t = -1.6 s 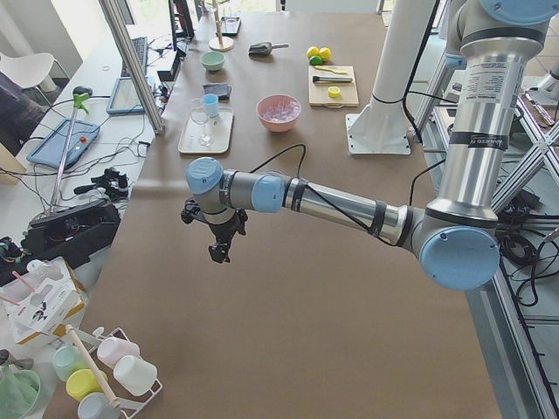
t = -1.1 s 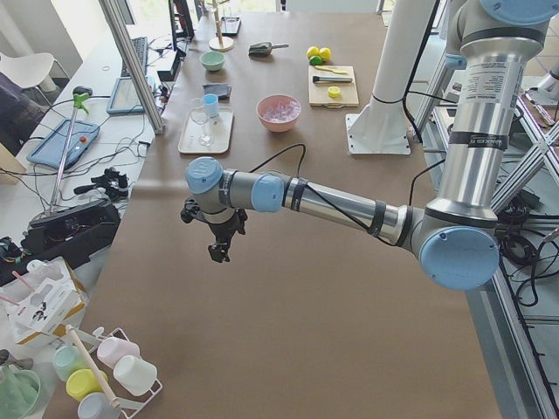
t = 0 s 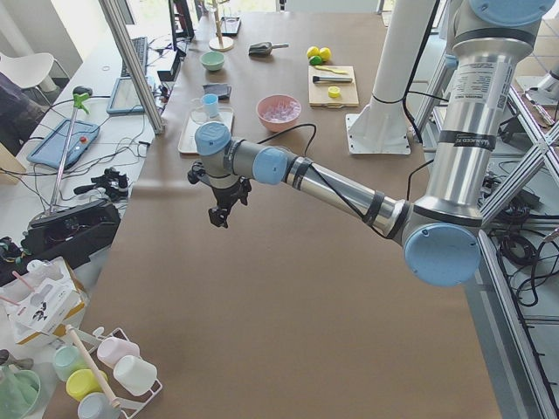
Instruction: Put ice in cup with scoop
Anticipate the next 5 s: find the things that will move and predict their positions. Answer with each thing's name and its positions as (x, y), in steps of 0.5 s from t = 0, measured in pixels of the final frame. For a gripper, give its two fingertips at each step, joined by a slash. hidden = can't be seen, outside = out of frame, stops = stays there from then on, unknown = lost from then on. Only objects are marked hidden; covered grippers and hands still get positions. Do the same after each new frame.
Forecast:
metal scoop: (264, 49) (264, 49) (264, 49) (264, 49) (264, 49) (264, 49) (261, 44) (258, 39) (260, 43) (271, 54) (281, 65)
robot's left gripper: (226, 226)/(244, 205) (238, 187)/(260, 176) (255, 166)/(277, 160) (258, 160)/(279, 159) (262, 155)/(282, 156) (268, 146)/(288, 146) (266, 139)/(286, 138) stops
robot's right gripper: (282, 11)/(284, 4) (277, 23)/(279, 15) (277, 37)/(280, 30) (279, 48)/(281, 40) (281, 52)/(282, 45) (282, 52)/(282, 50) (281, 47)/(281, 45) (279, 39)/(278, 37) (281, 38)/(279, 36) (285, 39)/(282, 37) (292, 46)/(288, 45)

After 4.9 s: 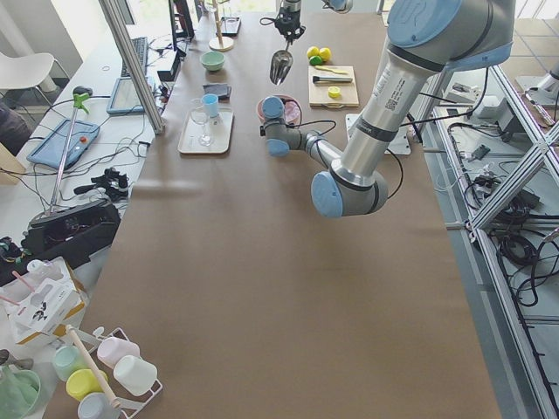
metal scoop: (281, 65) (280, 72) (279, 79) (279, 83) (279, 87) (279, 91) (279, 94) (279, 97) (278, 100) (277, 102) (275, 103)
robot's right gripper: (292, 45)/(288, 44) (292, 48)/(288, 47) (287, 54)/(282, 53) (287, 61)/(283, 61) (285, 66)/(281, 65) (283, 71)/(279, 70) (282, 77)/(278, 76) (284, 81)/(279, 80) (284, 86)/(280, 85) stops

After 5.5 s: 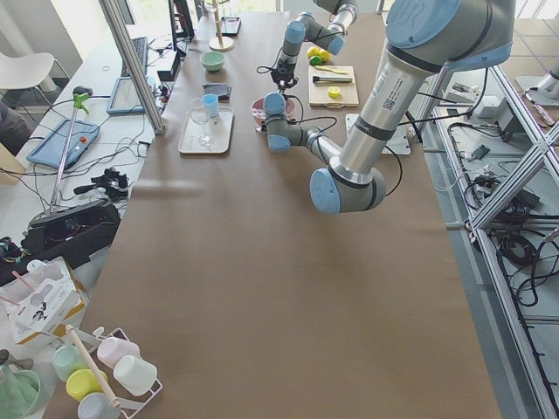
metal scoop: (273, 103) (271, 99) (270, 95) (264, 88) (255, 79) (244, 71) (231, 68) (224, 71) (218, 74) stops
robot's left gripper: (269, 132)/(288, 131) (269, 133)/(288, 132) (269, 133)/(289, 132) (270, 133)/(289, 132) (269, 134)/(288, 133) (267, 134)/(286, 133) (267, 139)/(287, 138) (265, 139)/(285, 138) (265, 140)/(285, 135) (249, 161)/(266, 147) (225, 199)/(237, 178)
robot's right gripper: (282, 92)/(279, 91) (283, 91)/(279, 90) (282, 88)/(278, 86) (282, 86)/(278, 85) (277, 78)/(274, 76) (267, 66)/(265, 65) (255, 63)/(253, 61) (246, 63)/(244, 62) (243, 61)/(241, 60) stops

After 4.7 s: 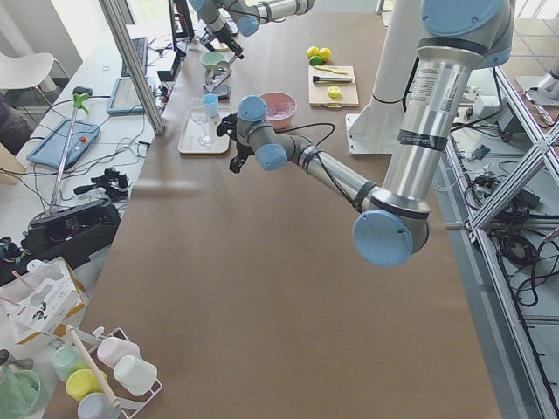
metal scoop: (218, 74) (219, 75) (221, 76) (227, 68) (238, 55) (249, 42) (255, 41) (258, 47) (262, 52) (263, 55) (263, 57)
robot's left gripper: (237, 171)/(252, 155) (221, 218)/(231, 195) (213, 248)/(221, 222) (213, 275)/(225, 248) (234, 307)/(244, 278) (232, 304)/(242, 274) (232, 302)/(242, 273) (229, 293)/(240, 264) (232, 297)/(242, 268) (234, 301)/(243, 272) (235, 303)/(244, 273)
robot's right gripper: (243, 59)/(241, 57) (242, 57)/(240, 55) (242, 56)/(240, 54) (243, 55)/(240, 53) (255, 48)/(253, 46) (273, 36)/(271, 34) (280, 37)/(280, 35) (282, 46)/(282, 44) (284, 55)/(284, 53) (284, 59)/(284, 57) (285, 60)/(285, 57)

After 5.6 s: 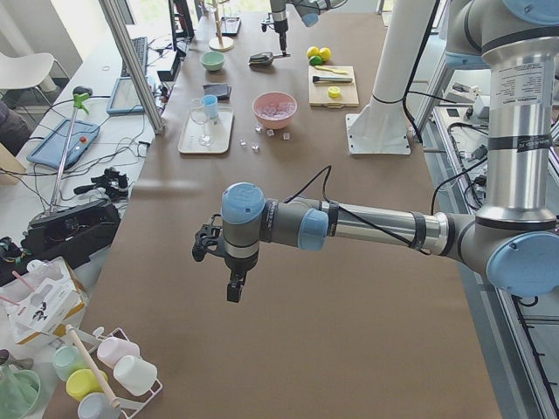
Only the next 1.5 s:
robot's right gripper: (284, 57)/(284, 49) (282, 41)/(283, 33) (282, 17)/(283, 11) (284, 9)/(285, 2)

